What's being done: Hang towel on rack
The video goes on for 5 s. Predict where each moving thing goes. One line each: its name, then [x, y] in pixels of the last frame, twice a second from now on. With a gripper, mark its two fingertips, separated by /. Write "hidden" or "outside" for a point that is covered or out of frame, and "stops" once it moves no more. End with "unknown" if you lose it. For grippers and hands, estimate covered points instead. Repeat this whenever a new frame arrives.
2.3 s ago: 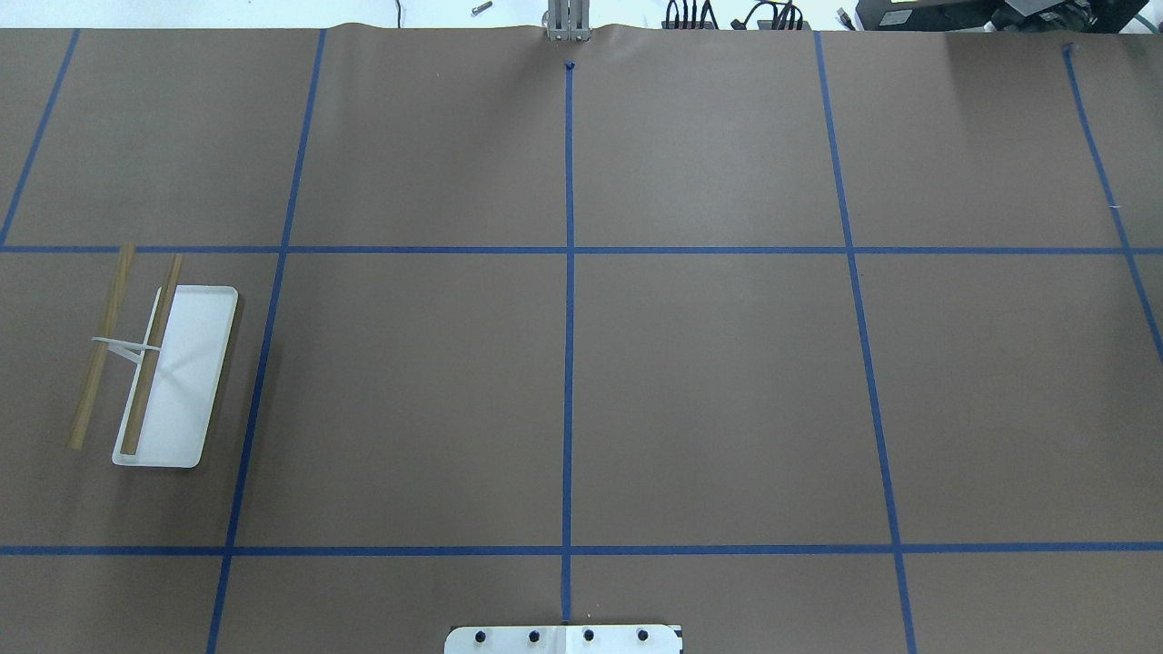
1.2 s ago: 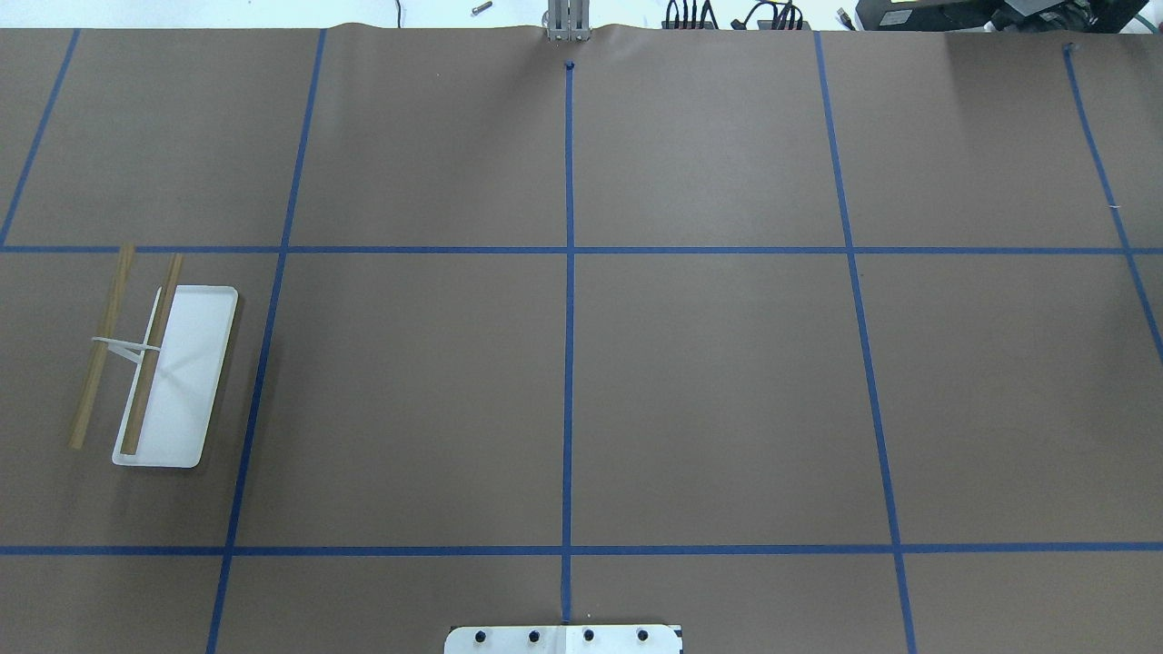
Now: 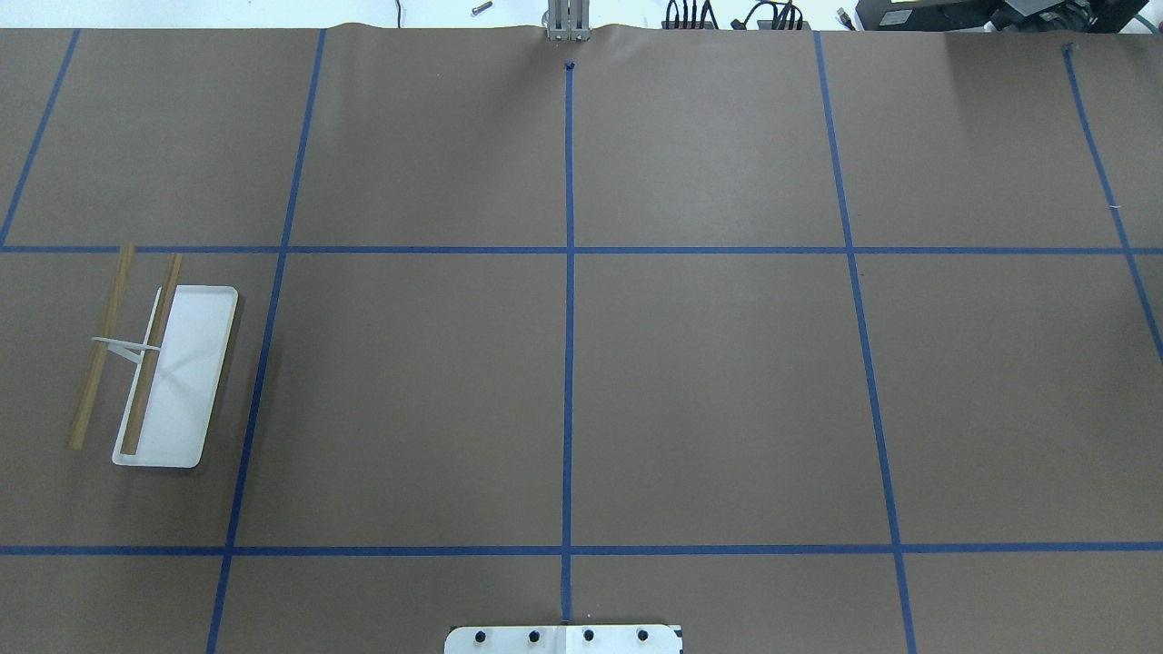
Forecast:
blue towel: hidden hidden hidden hidden [1146, 183] [1081, 145] [1004, 127] [896, 154] [789, 214] [706, 269] [674, 296]
robot's left gripper: outside outside outside outside outside outside [41, 111]/[113, 94] [247, 139]/[315, 100] [394, 157]/[462, 108] [490, 171]/[558, 120] [531, 191]/[598, 142]
robot's right gripper: outside outside outside outside outside [1151, 71]/[1152, 71] [1048, 58]/[1049, 57] [914, 80]/[915, 80] [793, 137]/[795, 136] [721, 208]/[722, 207] [686, 243]/[687, 243]

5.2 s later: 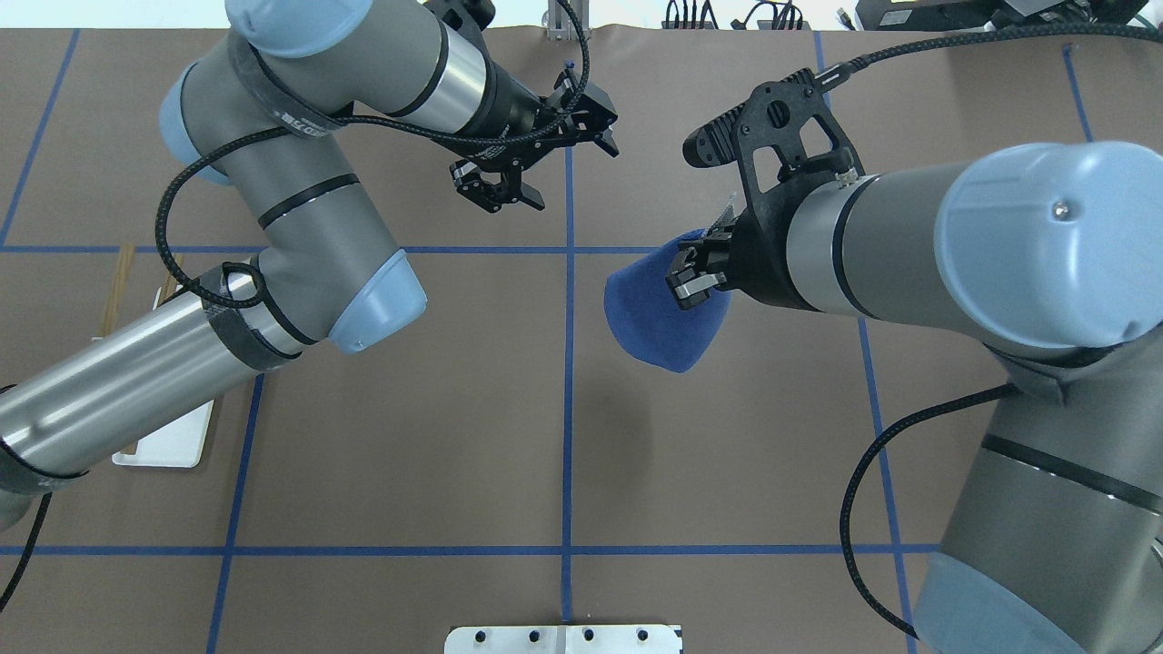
blue towel: [665, 303] [675, 294] [684, 284] [694, 274] [693, 273] [696, 273] [702, 273] [691, 250] [520, 190] [420, 188] [350, 205]
robot's left gripper: [544, 199]/[611, 151] [552, 207]/[618, 158] [562, 213]/[627, 165] [590, 234]/[653, 187] [601, 248]/[657, 208] [614, 250]/[655, 221] [636, 238]/[638, 237] [620, 203]/[621, 202] [546, 148]/[547, 147] [466, 140]/[467, 139] [324, 127]/[325, 126]
robot's right gripper: [680, 249]/[681, 248] [700, 237]/[701, 236] [716, 215]/[717, 215] [719, 212]/[720, 211] [718, 210]/[719, 210] [717, 208]/[718, 208] [717, 208]/[718, 207] [718, 218]/[751, 205] [784, 199]/[878, 171] [860, 152]/[954, 128] [925, 125]/[1013, 102]

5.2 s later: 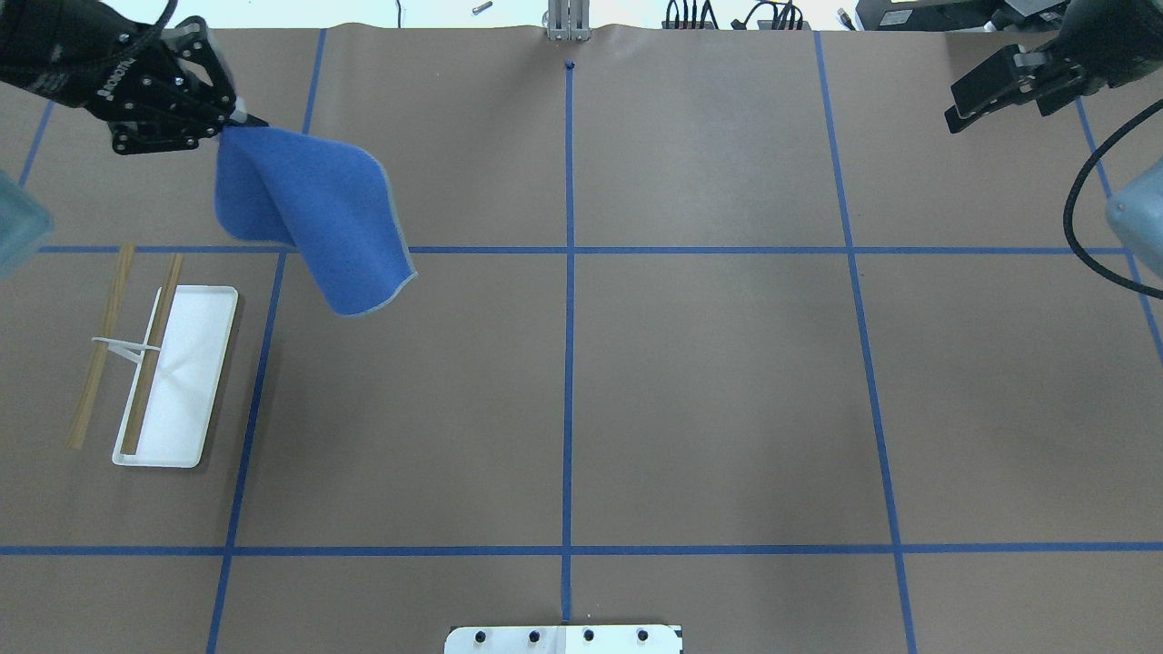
blue towel: [320, 213] [213, 244] [170, 267] [165, 299] [156, 321] [127, 342] [117, 342] [124, 342] [132, 342] stops
robot's left gripper: [271, 136]/[272, 135] [150, 171]/[151, 170] [105, 204]/[106, 203] [106, 238]/[108, 237] [75, 269]/[76, 268] [35, 306]/[36, 305] [8, 320]/[9, 320] outside/[2, 315] outside outside outside
robot's right gripper: [943, 116]/[1028, 97] [987, 124]/[1066, 113] [1034, 141]/[1110, 127] [1076, 160]/[1150, 145] [1121, 194]/outside [1146, 199]/outside [1159, 196]/outside outside outside outside outside

